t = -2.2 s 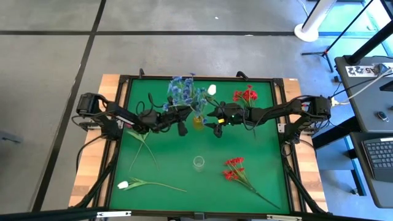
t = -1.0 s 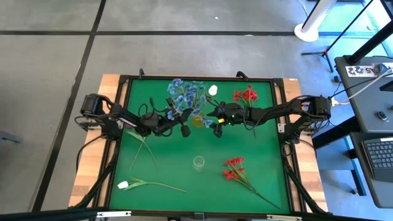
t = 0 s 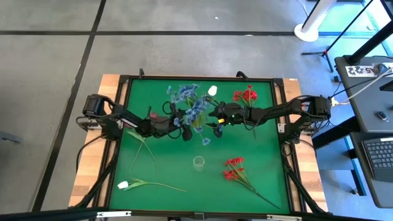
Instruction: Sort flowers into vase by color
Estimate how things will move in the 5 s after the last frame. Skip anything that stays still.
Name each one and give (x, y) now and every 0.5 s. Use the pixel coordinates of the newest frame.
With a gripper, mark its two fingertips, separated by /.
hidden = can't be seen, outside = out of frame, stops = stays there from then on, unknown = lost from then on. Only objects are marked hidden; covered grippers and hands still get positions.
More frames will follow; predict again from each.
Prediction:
red flower bunch: (243, 177) (243, 177) (243, 177) (243, 177) (243, 177) (243, 177) (243, 177) (243, 177) (241, 176) (239, 174) (237, 172)
robot's left gripper: (194, 111)/(198, 117) (185, 108)/(190, 116) (171, 121)/(174, 128) (158, 133)/(161, 139) (160, 142)/(162, 149) (161, 143)/(163, 150) (162, 143)/(163, 150) (162, 143)/(164, 150) (163, 138)/(165, 145) stops
robot's right gripper: (205, 123)/(207, 115) (205, 124)/(207, 115) (218, 122)/(221, 113) (235, 125)/(239, 116) (241, 144)/(244, 135) (244, 159)/(247, 149) (244, 170)/(246, 160) (248, 178)/(251, 169) (245, 180)/(248, 171) (244, 182)/(247, 173) (242, 172)/(242, 171)

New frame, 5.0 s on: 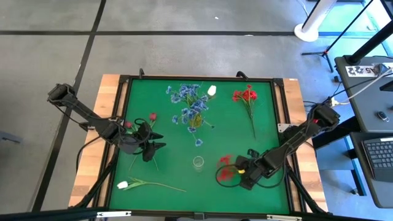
red flower bunch: (237, 172) (221, 158) (208, 155) (196, 153) (196, 159) (197, 165) (191, 165) (192, 171) stops
robot's right gripper: (242, 172)/(242, 171) (222, 155)/(222, 154) (209, 156)/(209, 156) (194, 152)/(194, 151) (202, 155)/(203, 144) (228, 144)/(230, 133) (243, 119)/(250, 111) (246, 112)/(256, 108) (245, 111)/(254, 108) (246, 111)/(249, 110) (243, 100)/(243, 100)

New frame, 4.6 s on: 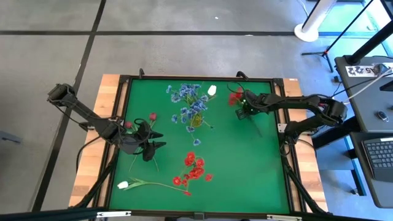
red flower bunch: (244, 106) (245, 97) (237, 112) (221, 134) (207, 144) (198, 149) (196, 153) stops
robot's left gripper: (163, 136)/(166, 144) (163, 136)/(166, 143) (164, 136)/(166, 143) (164, 138)/(167, 145) (165, 137)/(167, 144) (165, 137)/(167, 144) (163, 138)/(165, 145) (146, 138)/(151, 143) (137, 145)/(145, 146) (138, 138)/(145, 137) (132, 140)/(140, 137)
robot's right gripper: (247, 110)/(248, 110) (241, 98)/(241, 98) (231, 119)/(231, 119) (215, 140)/(215, 140) (200, 151)/(200, 151) (196, 152)/(195, 149) (200, 158)/(199, 143) (215, 150)/(215, 133) (223, 146)/(224, 129) (225, 152)/(225, 134) (226, 153)/(226, 135)

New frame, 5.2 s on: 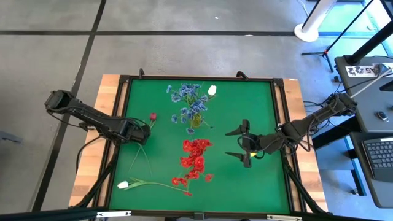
red flower bunch: (195, 153) (195, 153) (195, 153) (195, 153) (196, 153) (199, 154) (199, 154) (198, 156) (201, 159) (199, 158) (199, 154)
pink tulip: (139, 144) (151, 131) (163, 118) (176, 123) (189, 138) (197, 144) (204, 148) (200, 145) (192, 144) (199, 144) (204, 145)
robot's left gripper: (133, 139)/(140, 137) (141, 135)/(141, 135) (166, 116)/(166, 116) (180, 128)/(180, 128) (191, 140)/(191, 140) (200, 149)/(200, 149) (205, 152)/(205, 152) (202, 148)/(202, 149) (195, 151)/(195, 151) (201, 150)/(201, 150) (204, 149)/(204, 150)

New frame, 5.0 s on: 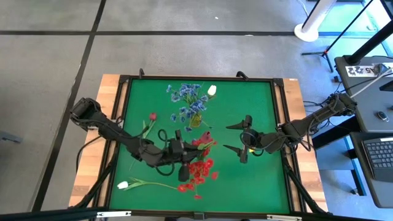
pink tulip: (204, 145) (195, 158) stops
pink tulip: (145, 136) (145, 136) (145, 136) (145, 136) (145, 136) (145, 136) (148, 132) (156, 135) (168, 142) (180, 150) (190, 153)
robot's left gripper: (204, 149)/(204, 150) (198, 151)/(199, 161) (183, 145)/(185, 157) (147, 129)/(155, 136) (137, 135)/(144, 141) (140, 134)/(148, 139) (146, 134)/(149, 136) (165, 125)/(165, 125) (165, 129)/(165, 129) (182, 152)/(182, 152) (196, 157)/(196, 157)

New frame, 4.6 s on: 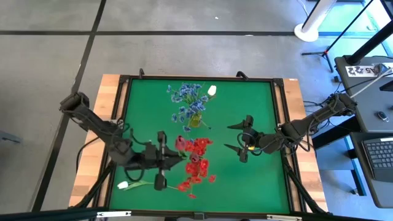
red flower bunch: (196, 176) (201, 175) (205, 174) (206, 174) (204, 176) (202, 177) stops
pink tulip: (182, 151) (192, 154) (197, 155) (194, 154) (193, 154) (193, 154) (187, 156) (183, 161) stops
robot's left gripper: (187, 155)/(187, 155) (197, 157)/(197, 157) (202, 159)/(202, 159) (194, 156)/(194, 156) (195, 155)/(195, 155) (196, 151)/(197, 159) (189, 152)/(191, 166) (175, 151)/(178, 164) (155, 163)/(158, 174) (143, 173)/(146, 184) (143, 174)/(145, 185)

